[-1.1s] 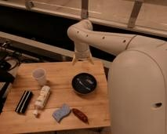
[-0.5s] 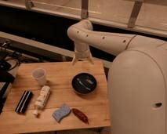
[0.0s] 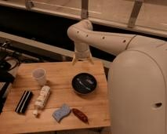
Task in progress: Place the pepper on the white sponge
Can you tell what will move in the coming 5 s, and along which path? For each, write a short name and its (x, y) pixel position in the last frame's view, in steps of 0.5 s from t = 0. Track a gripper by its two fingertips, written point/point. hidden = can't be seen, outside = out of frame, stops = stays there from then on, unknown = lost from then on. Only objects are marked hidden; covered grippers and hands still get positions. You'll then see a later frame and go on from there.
robot's right gripper: (74, 65)/(92, 64) (74, 65)/(92, 64) (74, 66)/(92, 65) (71, 69)/(89, 67) (68, 72)/(86, 68) (66, 73)/(85, 69) (64, 74)/(82, 69) (62, 76)/(80, 69) (61, 77)/(79, 70) (70, 89)/(89, 83) (75, 100)/(94, 93)

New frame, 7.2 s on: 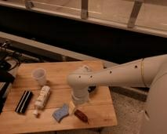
dark red pepper: (80, 116) (80, 116) (80, 116) (80, 116) (80, 116) (79, 117) (78, 117) (77, 118) (74, 116) (71, 114) (68, 112)
robot's right gripper: (71, 114)/(88, 104) (71, 114)/(88, 104) (69, 115)/(86, 105) (67, 117)/(83, 107) (69, 120)/(85, 112) (74, 119)/(82, 115) (76, 116)/(78, 115) (76, 115)/(78, 114) (75, 112)/(77, 111) (68, 104)/(70, 103) (54, 102)/(56, 100)

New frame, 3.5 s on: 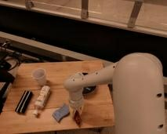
dark red pepper: (77, 118) (74, 116) (71, 114) (68, 112) (65, 110) (62, 108) (58, 107) (59, 107) (59, 107) (61, 108) (62, 108)
robot's right gripper: (76, 115)/(78, 114) (75, 112)/(77, 111) (68, 104)/(70, 103) (54, 102)/(56, 100) (55, 103)/(57, 101) (55, 104)/(58, 102) (56, 105)/(58, 103) (56, 105)/(58, 103) (56, 105)/(59, 103) (56, 106)/(58, 104) (54, 111)/(63, 103)

